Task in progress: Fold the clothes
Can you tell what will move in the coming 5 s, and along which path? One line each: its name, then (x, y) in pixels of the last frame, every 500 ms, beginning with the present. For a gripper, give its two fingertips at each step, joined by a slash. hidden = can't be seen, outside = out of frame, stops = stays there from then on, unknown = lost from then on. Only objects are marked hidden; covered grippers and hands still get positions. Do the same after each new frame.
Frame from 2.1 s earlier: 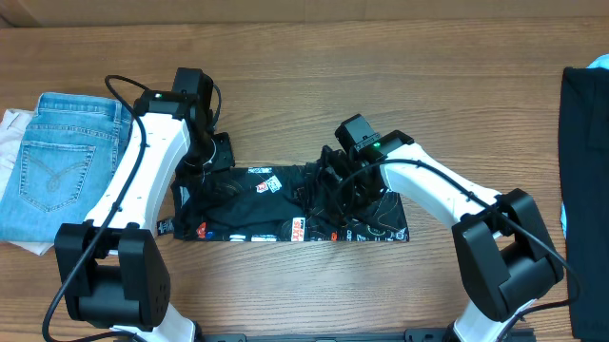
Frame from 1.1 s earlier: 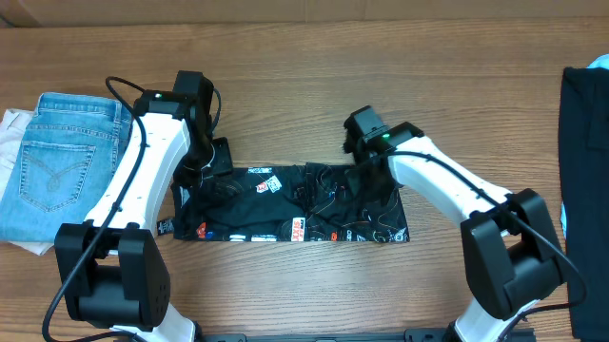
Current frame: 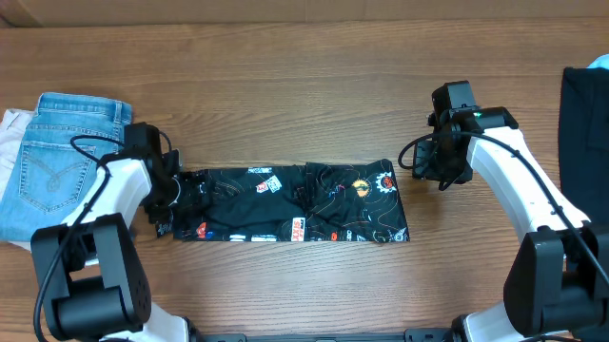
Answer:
black printed shirt: (289, 203) (267, 199) (245, 195) (246, 198) (246, 200) (247, 202) (247, 200) (246, 199) (245, 207) (242, 214) (242, 213)
robot's left gripper: (178, 213)/(212, 199) (210, 210)/(211, 210) (156, 168)/(156, 168) (185, 163)/(185, 163) (254, 172)/(254, 172) (265, 186)/(276, 186) (233, 154)/(247, 153) (202, 150)/(218, 148) (197, 187)/(203, 187) (182, 205)/(191, 204) (164, 171)/(187, 162)
robot's right gripper: (418, 173)/(440, 176) (416, 175)/(438, 178) (416, 175)/(438, 178) (417, 176)/(439, 179) (417, 176)/(439, 179) (417, 176)/(439, 179) (398, 178)/(419, 180) (322, 197)/(338, 193) (287, 224)/(304, 218) (298, 219)/(319, 212) (318, 216)/(341, 211)

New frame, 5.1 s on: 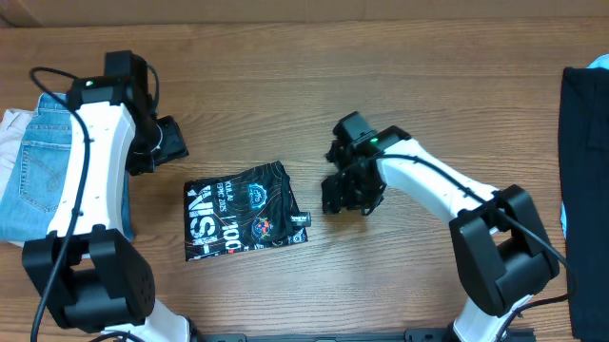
black printed shirt: (243, 213) (243, 213) (244, 211) (179, 194) (118, 178) (78, 172) (64, 178) stops
robot's left gripper: (156, 169)/(182, 158) (175, 199)/(202, 187) (203, 195)/(207, 194) (171, 170)/(173, 170) (84, 151)/(85, 151) (12, 151)/(14, 151) outside/(22, 149) (91, 128)/(140, 112) (123, 158)/(178, 148) (85, 244)/(163, 242) (95, 274)/(172, 272)
robot's right gripper: (325, 212)/(348, 208) (341, 206)/(364, 204) (341, 205)/(364, 203) (341, 205)/(364, 204) (341, 205)/(364, 203) (341, 205)/(364, 204) (340, 202)/(365, 201) (361, 112)/(402, 117) (423, 106)/(467, 119) (461, 140)/(514, 152) (475, 199)/(531, 214)

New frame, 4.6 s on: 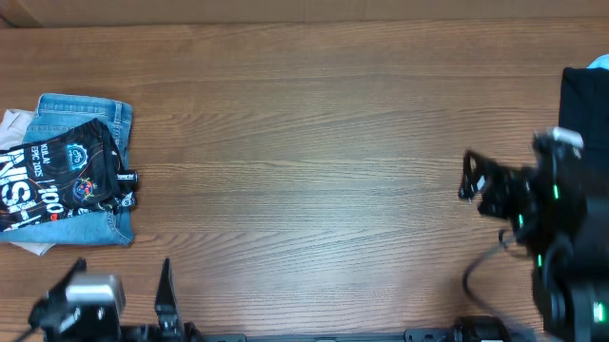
robot's left gripper: (87, 261)/(166, 258) (100, 279)/(175, 277) (119, 308)/(188, 307) (119, 309)/(188, 307) (119, 309)/(188, 307) (119, 309)/(188, 307) (111, 290)/(183, 289) (131, 218)/(193, 222) (150, 202)/(202, 201) stops
robot's right gripper: (468, 158)/(523, 172) (474, 203)/(530, 218) (474, 180)/(530, 190) (440, 190)/(490, 182) (429, 196)/(479, 188) stops

